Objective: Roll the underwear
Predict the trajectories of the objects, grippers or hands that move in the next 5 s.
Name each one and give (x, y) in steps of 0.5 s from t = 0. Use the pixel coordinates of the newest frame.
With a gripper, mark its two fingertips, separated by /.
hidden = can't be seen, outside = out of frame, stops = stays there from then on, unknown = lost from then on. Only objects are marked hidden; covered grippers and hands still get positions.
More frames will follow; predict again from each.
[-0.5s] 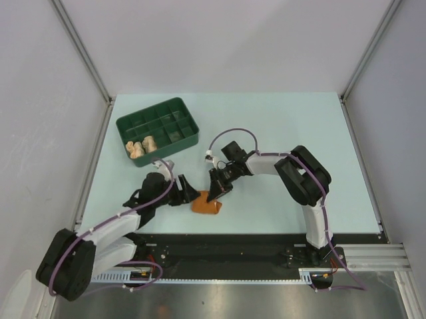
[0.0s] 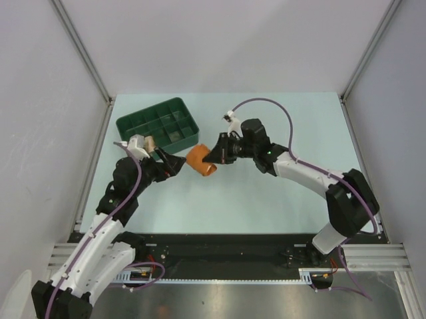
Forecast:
orange rolled underwear: (201, 160) (195, 155) (190, 149) (187, 147) (184, 140) (172, 127) (170, 128) (165, 131) (164, 132) (162, 133) (161, 135)
robot's left gripper: (169, 163)/(184, 158) (176, 152)/(185, 148) (180, 149)/(186, 146) (184, 145)/(185, 145) (182, 134)/(182, 134) (171, 123)/(172, 122) (172, 130)/(172, 130) (164, 129)/(164, 129) (162, 131)/(162, 131) (160, 133)/(161, 133) (160, 134)/(160, 134)
robot's right gripper: (205, 160)/(205, 160) (200, 145)/(200, 145) (195, 146)/(195, 146) (191, 149)/(191, 149) (208, 143)/(217, 145) (225, 149)/(236, 149) (233, 149)/(243, 150) (233, 152)/(243, 153) stops

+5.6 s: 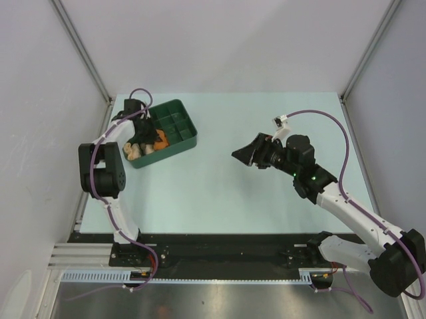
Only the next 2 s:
robot's left gripper: (160, 142)/(160, 142) (163, 143)/(164, 143) (154, 139)/(167, 134) (147, 130)/(162, 124) (135, 141)/(158, 140)
robot's right gripper: (233, 153)/(243, 154) (233, 154)/(243, 155) (234, 154)/(245, 155) (241, 154)/(253, 155) (264, 155)/(281, 156)

